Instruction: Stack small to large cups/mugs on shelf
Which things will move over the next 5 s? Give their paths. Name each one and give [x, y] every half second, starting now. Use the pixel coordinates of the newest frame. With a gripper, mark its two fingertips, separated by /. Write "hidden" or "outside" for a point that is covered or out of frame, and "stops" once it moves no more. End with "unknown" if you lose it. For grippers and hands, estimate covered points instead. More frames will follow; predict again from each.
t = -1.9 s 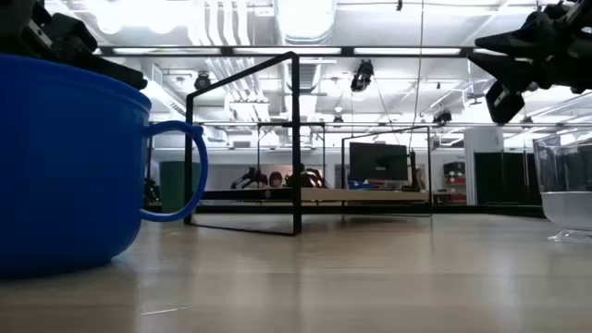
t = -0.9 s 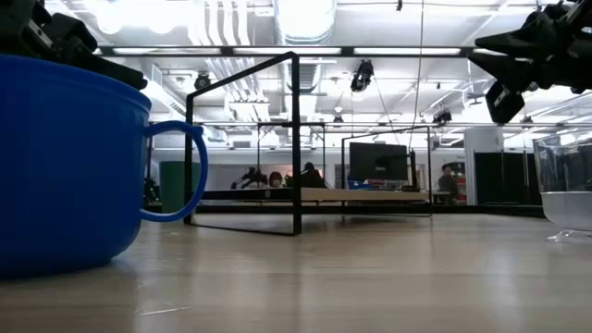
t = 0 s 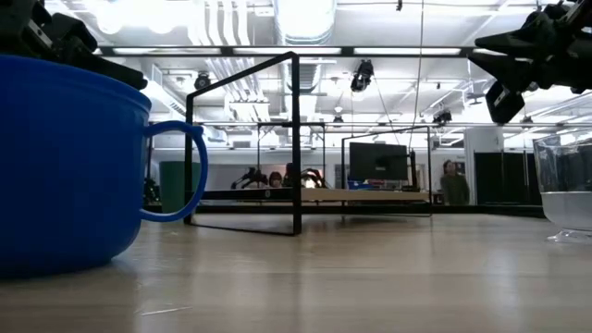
robot's left gripper: [142, 84]/[139, 80] [142, 85]/[139, 80] [143, 82]/[140, 77] outside outside outside outside outside outside stops
robot's right gripper: [473, 46]/[468, 56] [473, 46]/[468, 56] [473, 44]/[468, 55] outside outside outside outside outside outside/[473, 10] [528, 59]/[529, 65] [547, 74]/[548, 79]

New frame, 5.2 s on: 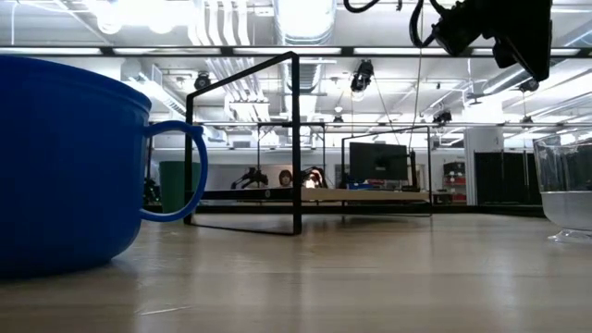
robot's right gripper: [541, 76]/[542, 81] [530, 76]/[531, 82] [508, 80]/[510, 86] [494, 88]/[498, 94] [514, 83]/[527, 90] [490, 88]/[497, 97] [536, 63]/[543, 78] [567, 100]/[579, 105] outside [590, 158]/outside outside

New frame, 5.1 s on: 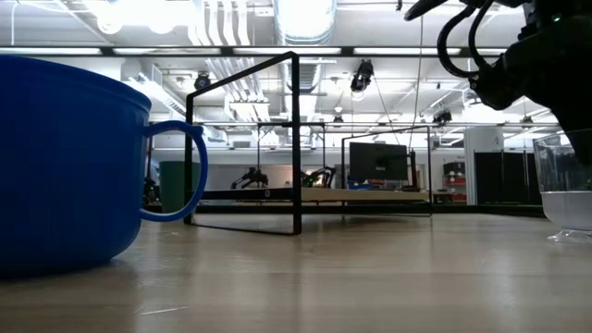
clear plastic cup: [580, 188] [567, 173] [517, 102] [429, 23] [369, 39] [322, 73] [305, 115] [301, 131] [297, 146] [294, 153] [293, 154]
robot's right gripper: outside outside [516, 93]/[516, 93] [434, 28]/[434, 28] [381, 43]/[381, 43] [330, 74]/[330, 74] [314, 124]/[314, 124] [311, 143]/[311, 143] [306, 143]/[306, 143] stops

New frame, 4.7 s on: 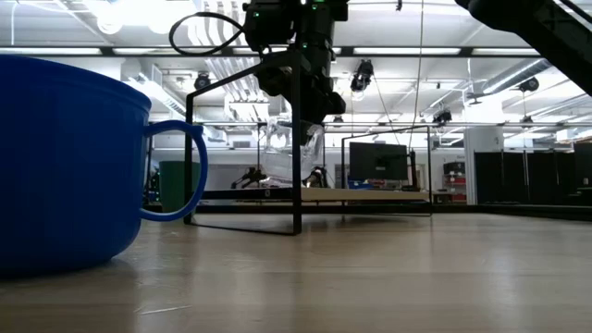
robot's left gripper: outside outside outside outside outside outside outside [157, 9]/outside [125, 51]/[118, 38] [138, 69]/[131, 57] [163, 93]/[148, 63]
robot's right gripper: [303, 143]/[304, 143] [303, 142]/[306, 144] [301, 142]/[305, 144] [280, 104]/[285, 109] [302, 23]/[305, 30] outside outside outside outside outside outside

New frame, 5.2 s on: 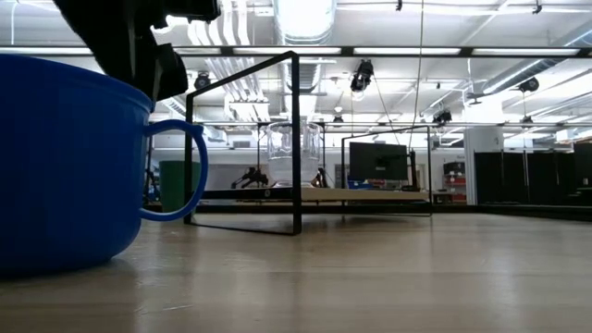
large blue mug: [51, 166] [51, 166] [51, 166] [72, 56] [181, 4] [259, 2] [260, 2] [262, 2] [275, 0] stops
robot's left gripper: [161, 99]/[146, 70] [152, 134]/[134, 112] [144, 145]/[135, 135] [146, 59]/[146, 59] outside outside outside outside outside outside outside

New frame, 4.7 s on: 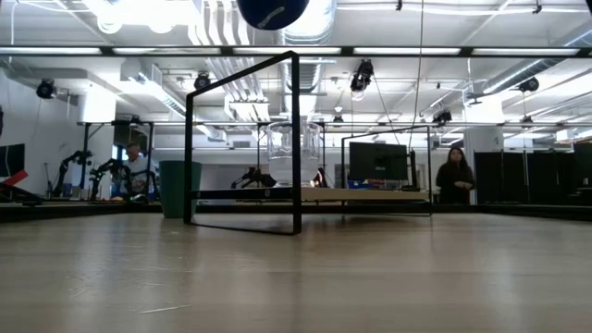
large blue mug: [273, 0] [271, 2] [287, 17] [307, 37] [327, 57] [340, 84] [343, 117] [347, 134] [350, 143] [353, 149] [355, 152]
robot's right gripper: outside outside outside outside/[330, 1] [348, 23]/[351, 25] [359, 58]/[363, 60] [362, 98]/[366, 100] [367, 117]/[371, 119] [372, 126]/[376, 128] [376, 132]/[380, 134] [378, 136]/[382, 137]

